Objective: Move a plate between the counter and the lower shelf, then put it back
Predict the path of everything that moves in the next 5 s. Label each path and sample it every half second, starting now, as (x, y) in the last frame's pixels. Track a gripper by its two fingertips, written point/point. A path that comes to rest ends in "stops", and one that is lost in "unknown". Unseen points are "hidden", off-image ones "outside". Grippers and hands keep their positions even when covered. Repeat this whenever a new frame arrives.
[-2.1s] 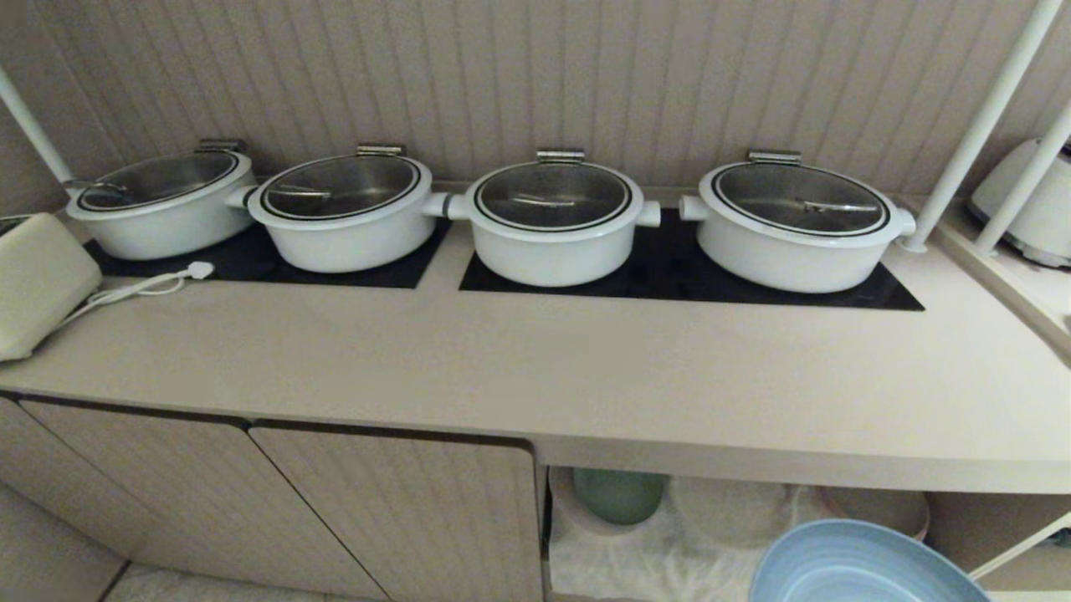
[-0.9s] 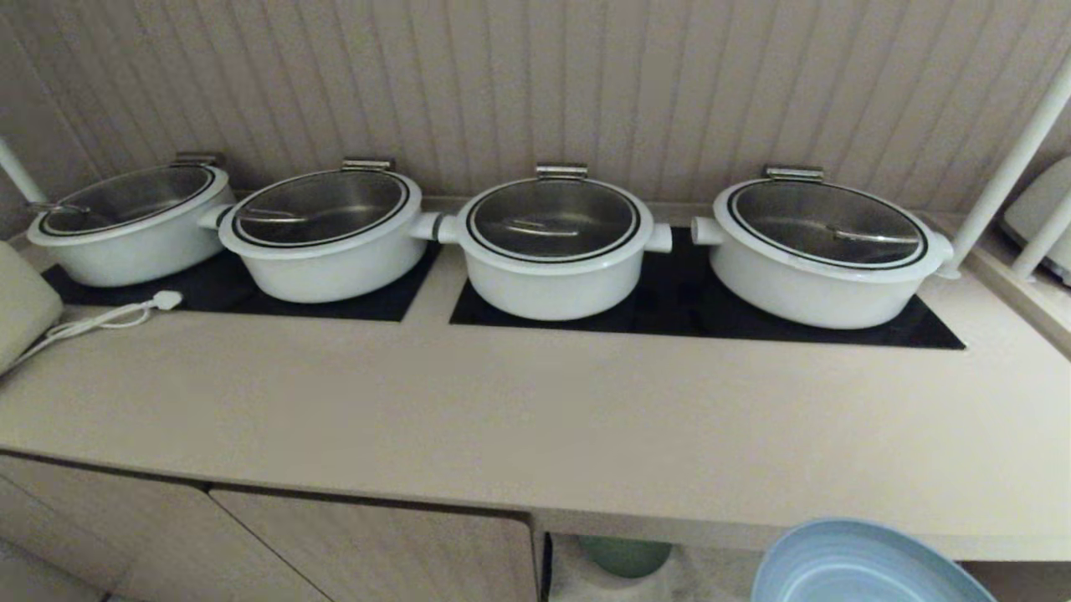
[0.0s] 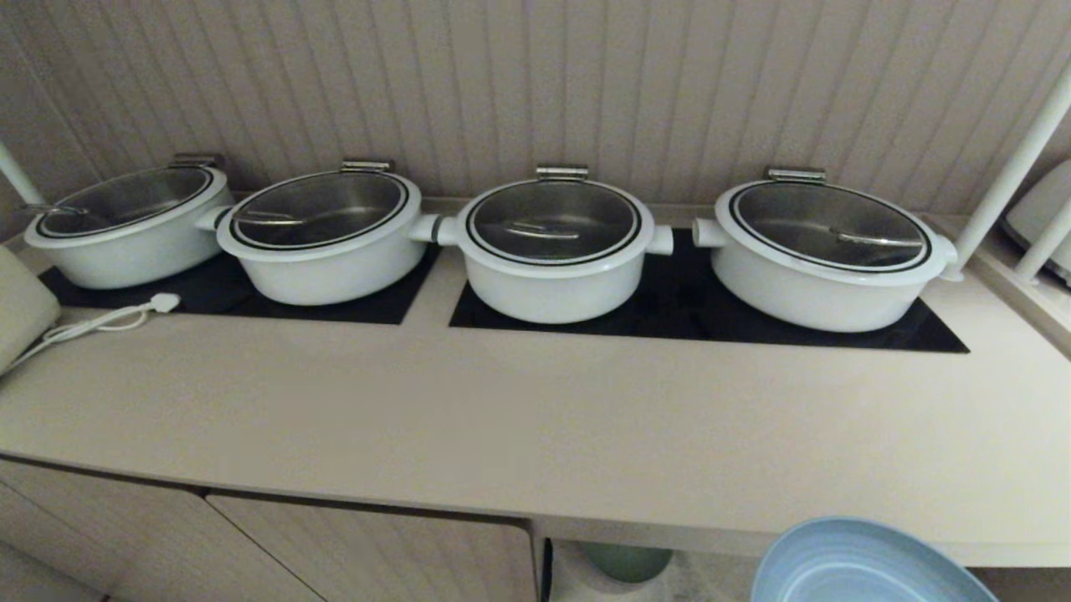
blue plate: (880, 600) (863, 577) (846, 553) (790, 489) (742, 426) (721, 397) (715, 402) stops
robot's right gripper: outside outside (965, 577)/(968, 578) (885, 489)/(888, 490) (829, 420)/(832, 421) (795, 406)/(798, 407) (791, 417)/(794, 418) (778, 413)/(810, 426) (770, 397)/(834, 424) (781, 390)/(861, 423) (818, 413)/(887, 438)

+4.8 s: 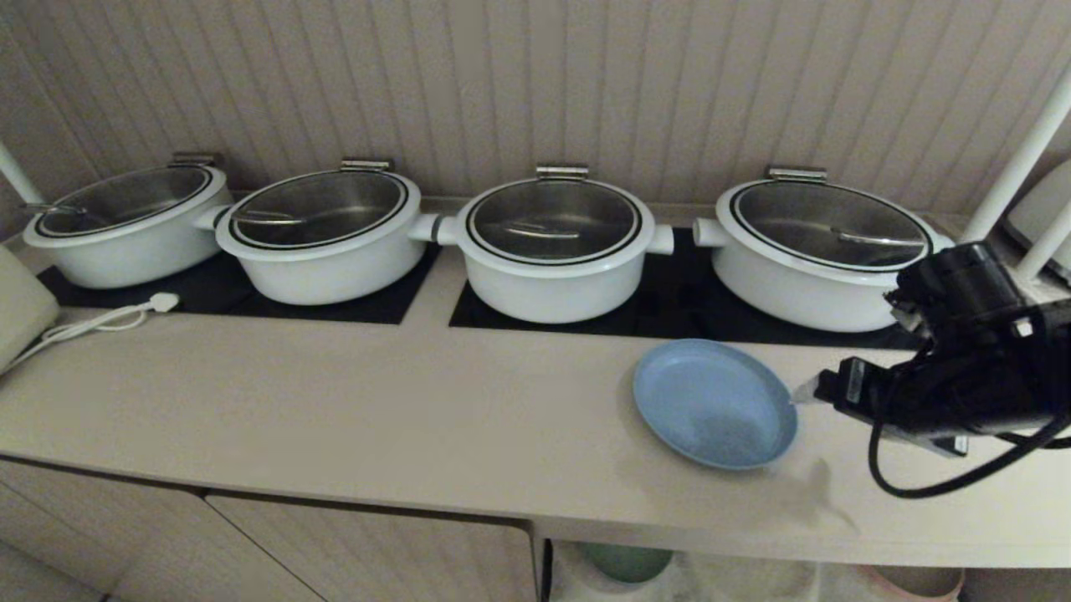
robot's right gripper: (796, 402)/(883, 436) (854, 432)/(894, 445) (915, 458)/(919, 459) (957, 471)/(961, 471) (995, 547)/(999, 546) outside outside outside outside stops

